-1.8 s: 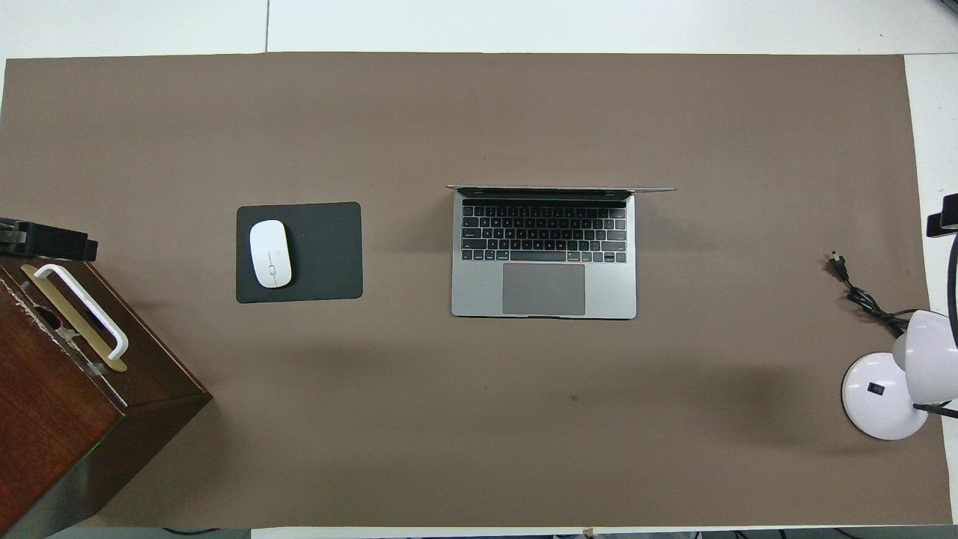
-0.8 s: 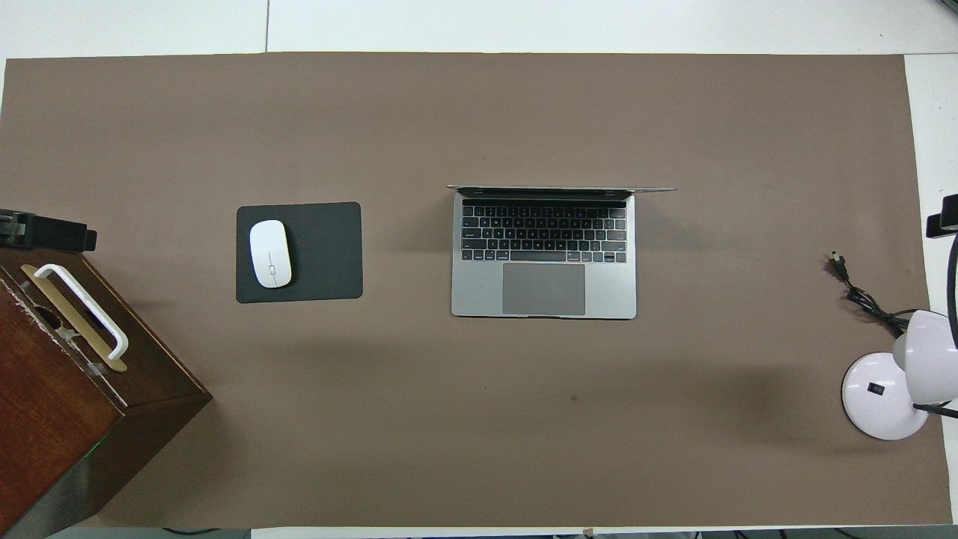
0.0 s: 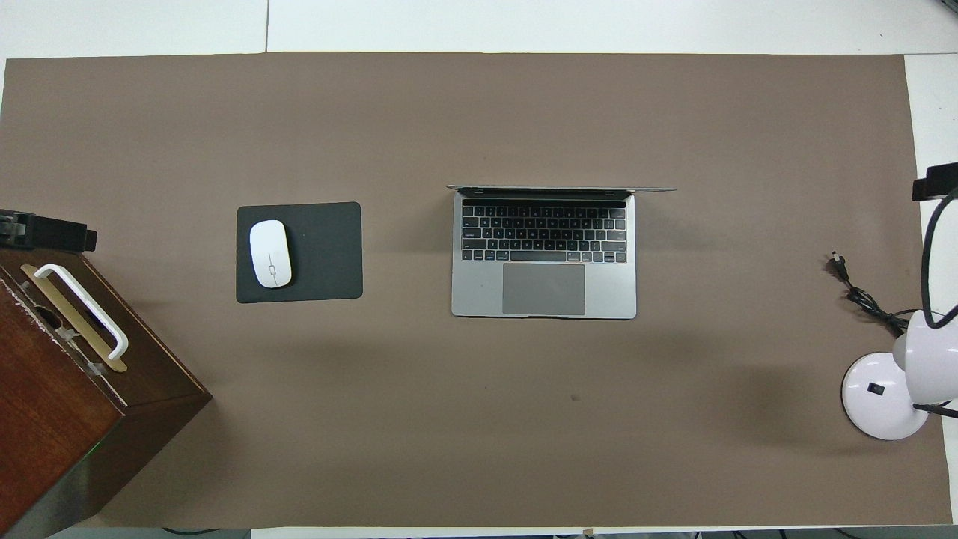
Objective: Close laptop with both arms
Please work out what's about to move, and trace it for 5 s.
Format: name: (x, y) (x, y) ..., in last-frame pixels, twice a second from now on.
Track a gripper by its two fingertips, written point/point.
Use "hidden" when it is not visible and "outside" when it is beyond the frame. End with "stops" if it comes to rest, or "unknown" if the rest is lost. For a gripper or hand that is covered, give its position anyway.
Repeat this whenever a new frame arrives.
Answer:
robot's left gripper: (85, 239)/outside (68, 237)/(31, 235) (51, 236)/(50, 236) (109, 210)/(108, 210) (214, 223)/(214, 223) (301, 253)/(300, 253) (375, 279)/(375, 279) (419, 286)/(418, 285) (443, 287)/(443, 286) (451, 283)/(450, 283) (456, 285)/(456, 285)
robot's right gripper: outside/(919, 185) (939, 92)/(863, 92) (882, 18)/(816, 22) outside outside outside (619, 39)/(618, 39) (610, 70)/(609, 70) (608, 70)/(607, 71) stops

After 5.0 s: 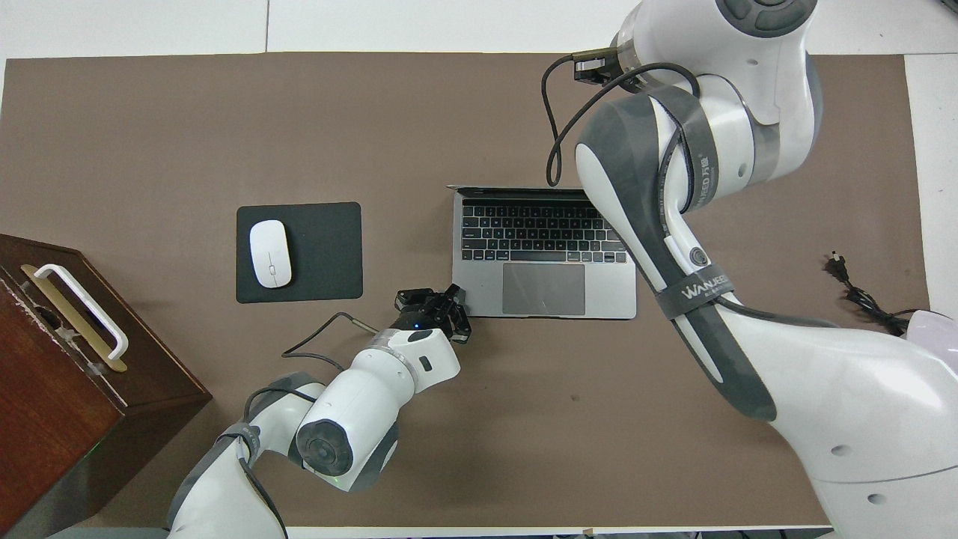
robot's right gripper: (608, 77)/(607, 77) (607, 82)/(607, 82) (606, 88)/(606, 88) (599, 95)/(599, 95) (595, 118)/(594, 118) (602, 159)/(601, 159) (597, 185)/(596, 185) (597, 212)/(597, 212) (603, 232)/(602, 232) (602, 241)/(601, 241) (593, 248)/(592, 248)

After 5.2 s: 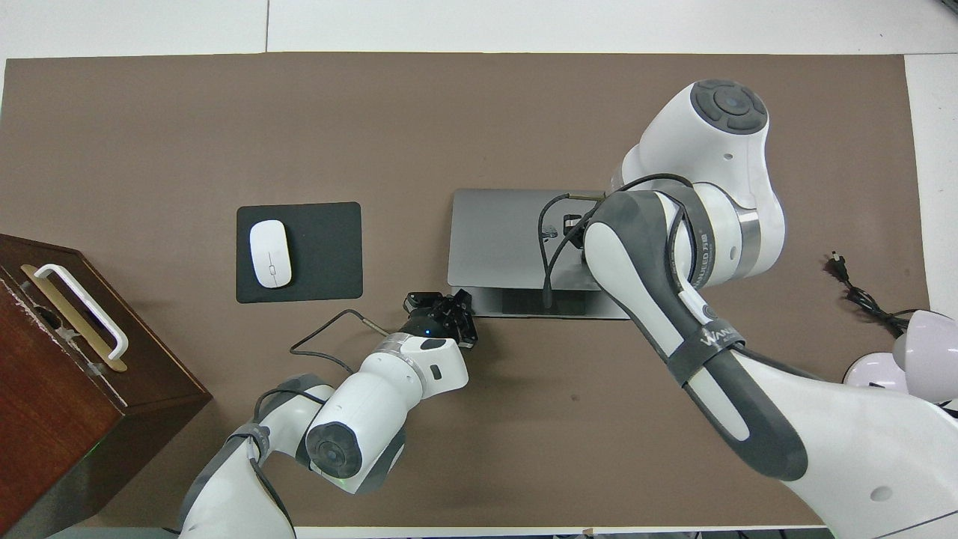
robot's left gripper: (463, 290)/(462, 290) (463, 290)/(462, 290) (463, 290)/(462, 290) (463, 290)/(462, 290) (463, 290)/(462, 290) (463, 290)/(462, 290) (463, 290)/(462, 290) (463, 290)/(462, 290) (460, 288)/(459, 288) (448, 287)/(448, 287) (399, 287)/(399, 287)
robot's right gripper: (588, 252)/(588, 252) (580, 256)/(579, 256) (577, 258)/(576, 258) (575, 260)/(574, 260) (572, 262)/(572, 262) (571, 263)/(571, 263) (569, 264)/(569, 264) (577, 261)/(576, 261) (633, 223)/(632, 223) (757, 175)/(757, 175) (860, 171)/(855, 171)

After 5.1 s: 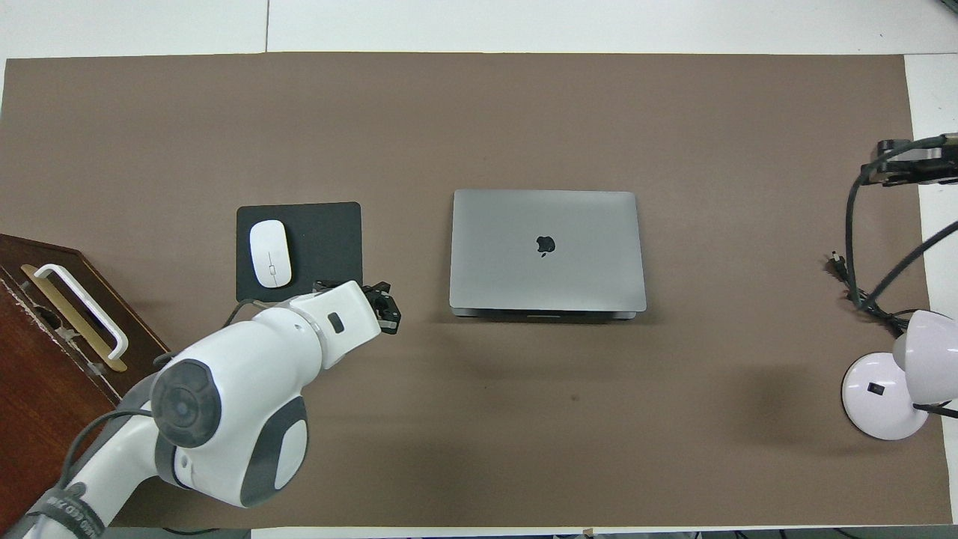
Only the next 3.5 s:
robot's left gripper: (384, 284)/(383, 284) (290, 264)/(289, 264) (240, 271)/(193, 255) (122, 253)/(44, 237) (40, 230)/outside (61, 226)/outside stops
robot's right gripper: (885, 174)/(867, 174) outside/(896, 205) outside/(903, 206) outside/(899, 206) outside/(896, 219) stops

